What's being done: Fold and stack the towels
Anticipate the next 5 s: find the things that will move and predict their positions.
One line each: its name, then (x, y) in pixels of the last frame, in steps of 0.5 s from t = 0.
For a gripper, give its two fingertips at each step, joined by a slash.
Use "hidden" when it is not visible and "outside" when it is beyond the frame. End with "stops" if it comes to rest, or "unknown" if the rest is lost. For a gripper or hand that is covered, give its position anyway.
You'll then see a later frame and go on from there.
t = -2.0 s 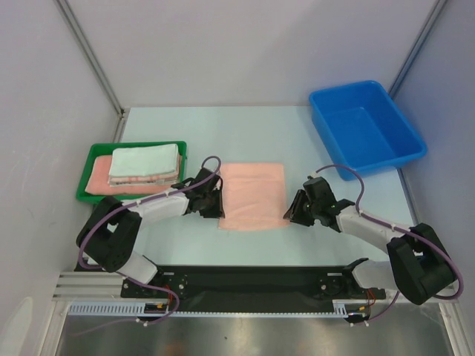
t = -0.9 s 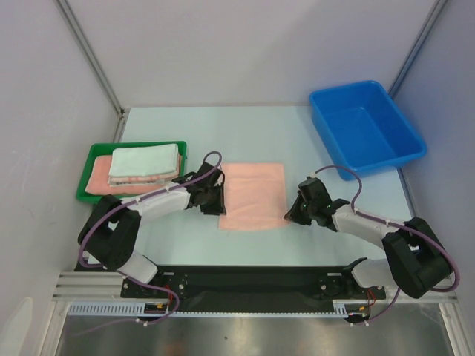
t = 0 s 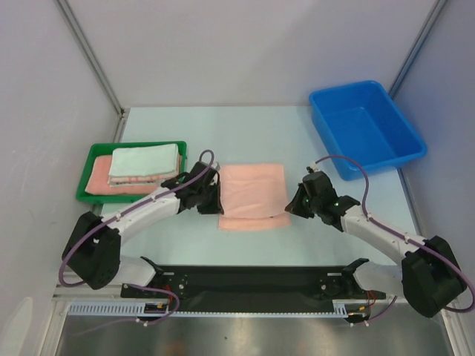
robot's left gripper: (222, 213)/(222, 213) (221, 228)/(221, 228) (224, 228)/(224, 228) (216, 232)/(225, 232) (222, 178)/(232, 177) (219, 177)/(227, 176) (219, 165)/(229, 166) (214, 165)/(223, 169) (211, 169)/(218, 172) (216, 169)/(222, 172) (223, 170)/(223, 170)
robot's right gripper: (287, 209)/(287, 209) (290, 223)/(290, 223) (293, 222)/(293, 222) (294, 224)/(301, 226) (273, 185)/(275, 185) (274, 171)/(276, 171) (276, 163)/(281, 162) (276, 166)/(281, 164) (279, 169)/(280, 168) stops

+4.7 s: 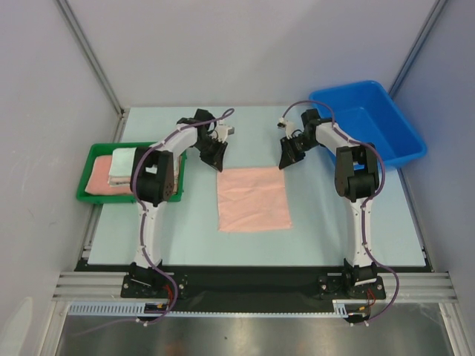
robot's left gripper: (220, 170)/(222, 171) (224, 161)/(224, 161) (220, 156)/(220, 156) (221, 179)/(221, 179) (220, 201)/(220, 201) (218, 213)/(218, 213) (208, 211)/(214, 214) (220, 196)/(228, 198) (222, 191)/(231, 191) (217, 209)/(227, 209) (212, 200)/(226, 200)
robot's right gripper: (280, 168)/(281, 167) (282, 165)/(282, 165) (286, 157)/(286, 157) (287, 182)/(287, 182) (290, 197)/(290, 197) (288, 213)/(288, 213) (286, 220)/(292, 220) (275, 214)/(279, 215) (277, 208)/(280, 208) (281, 195)/(284, 195) (277, 190)/(282, 190)

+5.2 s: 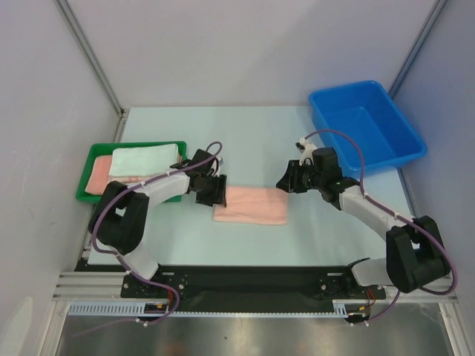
pink towel: (252, 205) (253, 205) (248, 199) (209, 174) (185, 162) (165, 152) (163, 150) (160, 148) (152, 153) (148, 155) (147, 156)
robot's left gripper: (213, 205)/(226, 205) (222, 205)/(229, 205) (225, 195)/(225, 195) (190, 163)/(190, 163) (161, 143)/(161, 143) (142, 139)/(142, 139) (150, 128)/(150, 128) (137, 139)/(137, 139) (125, 153)/(125, 153) (107, 156)/(122, 155) (133, 158)/(149, 155)
robot's right gripper: (277, 185)/(282, 184) (278, 181)/(284, 180) (278, 180)/(285, 179) (277, 178)/(285, 177) (275, 176)/(283, 175) (274, 174)/(283, 172) (274, 174)/(282, 172) (273, 170)/(282, 168) (270, 170)/(278, 168) (268, 168)/(277, 167) (265, 171)/(274, 169)

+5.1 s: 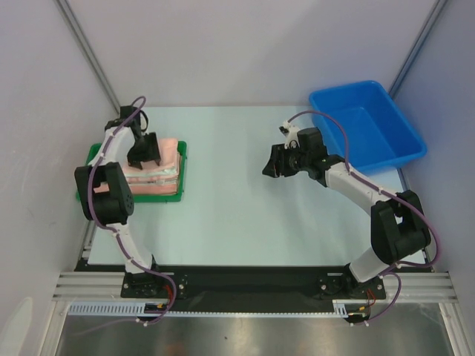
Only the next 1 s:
robot's left gripper: (142, 168)/(158, 164) (159, 145)/(175, 142) (219, 159)/(238, 170)
robot's right gripper: (264, 172)/(273, 170) (264, 171)/(281, 168) (290, 152)/(314, 153)

